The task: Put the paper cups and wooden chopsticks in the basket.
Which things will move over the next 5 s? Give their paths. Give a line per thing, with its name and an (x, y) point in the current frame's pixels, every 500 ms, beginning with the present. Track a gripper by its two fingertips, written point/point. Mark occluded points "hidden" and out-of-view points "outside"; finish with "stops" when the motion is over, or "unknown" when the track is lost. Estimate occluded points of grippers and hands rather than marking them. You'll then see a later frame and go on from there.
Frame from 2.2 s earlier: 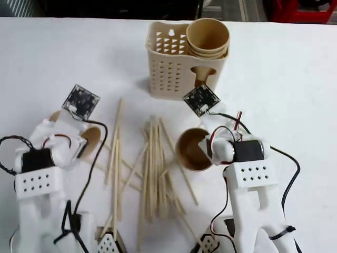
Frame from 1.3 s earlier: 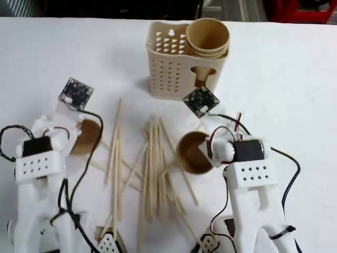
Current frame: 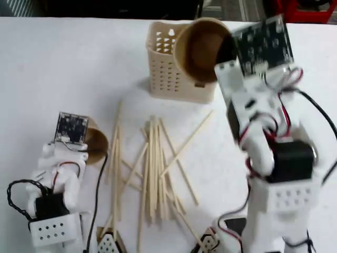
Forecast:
brown paper cup: (203, 52) (206, 31) (207, 37) (206, 41) stops
brown paper cup: (88, 139) (88, 139) (87, 135) (78, 120) (90, 102) (132, 75) (171, 43) (195, 33) (202, 32) (206, 31) (209, 29)
left gripper: (69, 141)/(84, 145) (77, 141)/(82, 142) (74, 138)/(78, 139) (61, 125)/(65, 126) (66, 106)/(71, 109) (107, 73)/(111, 77) (149, 39)/(153, 42) (175, 27)/(179, 30) (184, 25)/(189, 28) (189, 22)/(193, 25) (194, 18)/(198, 21)
right gripper: (222, 44)/(229, 41) (224, 19)/(232, 17) (230, 30)/(244, 28) (234, 67)/(256, 65) (237, 106)/(256, 107) (242, 118)/(257, 119) stops

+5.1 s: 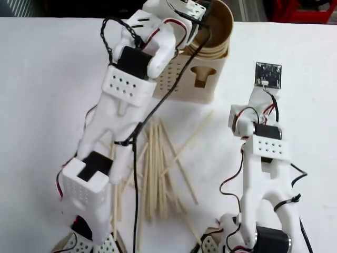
brown paper cup: (210, 28) (210, 30) (208, 36) (207, 37) stops
left gripper: (195, 17)/(199, 20) (194, 19)/(202, 22) (188, 8)/(207, 16) (180, 6)/(203, 16) (152, 11)/(173, 21) (82, 23)/(94, 25) (67, 48)/(75, 48) (68, 76)/(76, 75) (69, 103)/(76, 103) (69, 128)/(75, 128) (69, 143)/(76, 143)
right gripper: (243, 118)/(257, 119) (243, 118)/(257, 119) (243, 118)/(257, 119) (243, 118)/(257, 119) (242, 77)/(261, 78) (218, 34)/(228, 34) (209, 32)/(216, 31) (205, 39)/(213, 37) (201, 45)/(210, 44) (176, 109)/(187, 104) (156, 148)/(170, 140)

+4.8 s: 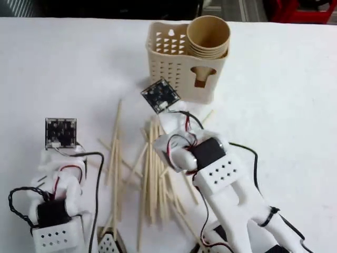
wooden chopstick: (154, 163) (154, 163) (155, 163) (158, 163) (160, 164) (162, 165) (159, 145) (155, 66) (163, 20) (166, 24) (163, 43)
wooden chopstick: (187, 143) (187, 143) (188, 143) (189, 144) (191, 145) stops
right gripper: (161, 148)/(174, 140) (148, 150)/(165, 140) (146, 147)/(161, 140) (148, 145)/(157, 141) (152, 148)/(157, 146) (155, 156)/(160, 154) (153, 135)/(158, 133) (150, 48)/(156, 47) (164, 2)/(170, 1) (167, 4)/(175, 2) (163, 11)/(178, 7)

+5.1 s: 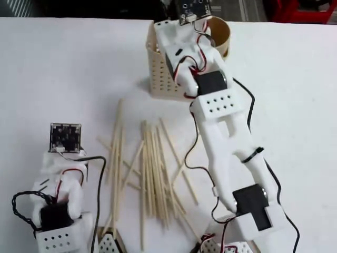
wooden chopstick: (115, 141) (115, 141) (115, 141) (115, 141) (114, 142) (111, 143) (108, 144) (105, 139) (102, 133) (106, 79) (126, 28)
wooden chopstick: (120, 173) (120, 173) (120, 173) (120, 173) (118, 172) (109, 169) (100, 166) stops
left gripper: (72, 145)/(78, 145) (65, 147)/(74, 147) (63, 153)/(79, 156) (84, 146)/(102, 151) (101, 141)/(120, 147) (104, 142)/(116, 146) (107, 143)/(112, 145) (105, 135)/(110, 137) (103, 127)/(107, 129) (105, 76)/(110, 77) (125, 24)/(131, 25)
right gripper: (162, 13)/(178, 8) (176, 62)/(195, 56) (192, 129)/(211, 123) (198, 132)/(215, 128) (202, 135)/(219, 132) stops

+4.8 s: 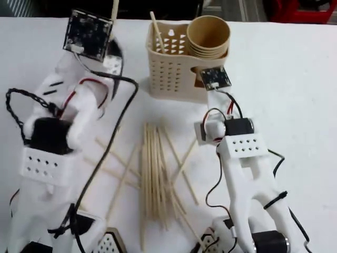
wooden chopstick: (110, 40) (152, 12) (170, 31) (179, 52) (177, 57) stops
left gripper: (107, 38)/(113, 40) (152, 2)/(157, 3) (168, 24)/(174, 24) (144, 36)/(168, 42) (112, 61)/(137, 67) (95, 121)/(118, 130) (98, 137)/(120, 143) (101, 138)/(118, 143) (103, 139)/(115, 143) stops
right gripper: (203, 137)/(220, 133) (203, 137)/(220, 134) (203, 137)/(220, 134) (204, 137)/(221, 133) (204, 137)/(221, 133) (204, 137)/(221, 133) (204, 137)/(221, 133) (198, 134)/(216, 132) (192, 132)/(211, 130) (188, 130)/(206, 128) (189, 134)/(202, 133)

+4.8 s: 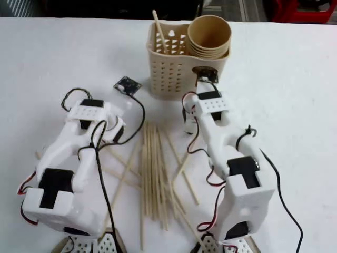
wooden chopstick: (193, 147) (190, 153) (187, 155) (181, 129) (168, 58) (170, 24) (168, 42) (165, 52) stops
left gripper: (104, 140)/(114, 143) (105, 141)/(112, 143) (106, 141)/(111, 143) (106, 141)/(111, 143) (106, 141)/(111, 143) (106, 141)/(111, 143) (106, 141)/(111, 143) (106, 141)/(110, 143) (109, 113)/(114, 115) (114, 67)/(120, 68) (119, 30)/(124, 31)
right gripper: (190, 133)/(204, 131) (188, 137)/(198, 136) (186, 139)/(191, 138) (178, 117)/(183, 116) (166, 48)/(172, 46) (167, 5)/(173, 3) (169, 10)/(183, 7) (173, 44)/(187, 41) (177, 81)/(186, 79) (178, 107)/(186, 105) (179, 128)/(185, 126)

